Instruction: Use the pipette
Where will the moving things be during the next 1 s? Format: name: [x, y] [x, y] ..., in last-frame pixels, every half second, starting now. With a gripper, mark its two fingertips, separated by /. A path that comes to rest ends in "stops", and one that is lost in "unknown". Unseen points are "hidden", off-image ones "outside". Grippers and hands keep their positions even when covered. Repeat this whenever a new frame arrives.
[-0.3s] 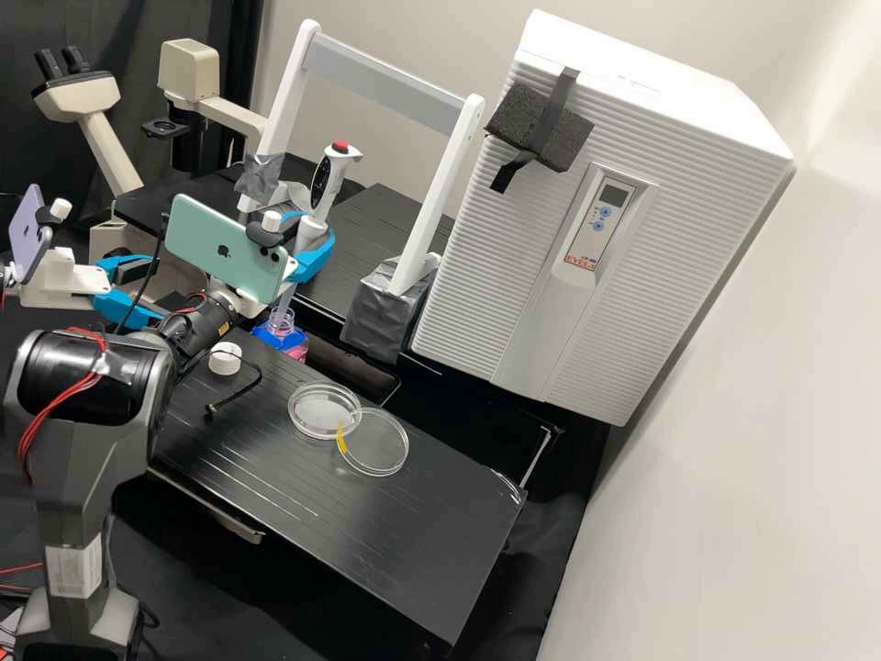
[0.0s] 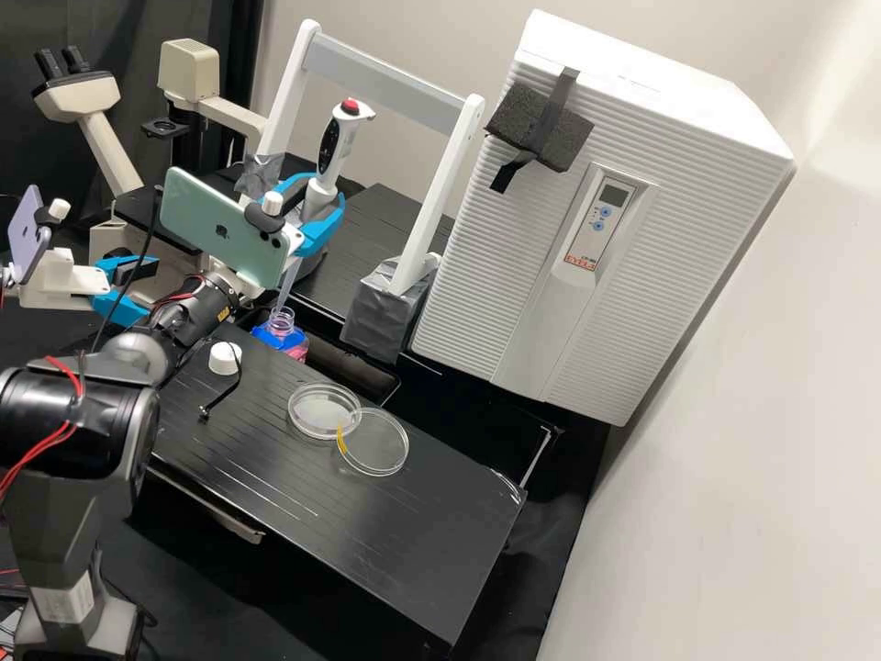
white pipette with red button: [321, 197] [328, 190] [362, 245]
robot's left gripper: [165, 320]/[145, 264] [155, 324]/[147, 271] [146, 346]/[156, 284]
robot's right gripper: [338, 200]/[314, 183] [348, 197]/[319, 179] [380, 251]/[353, 233]

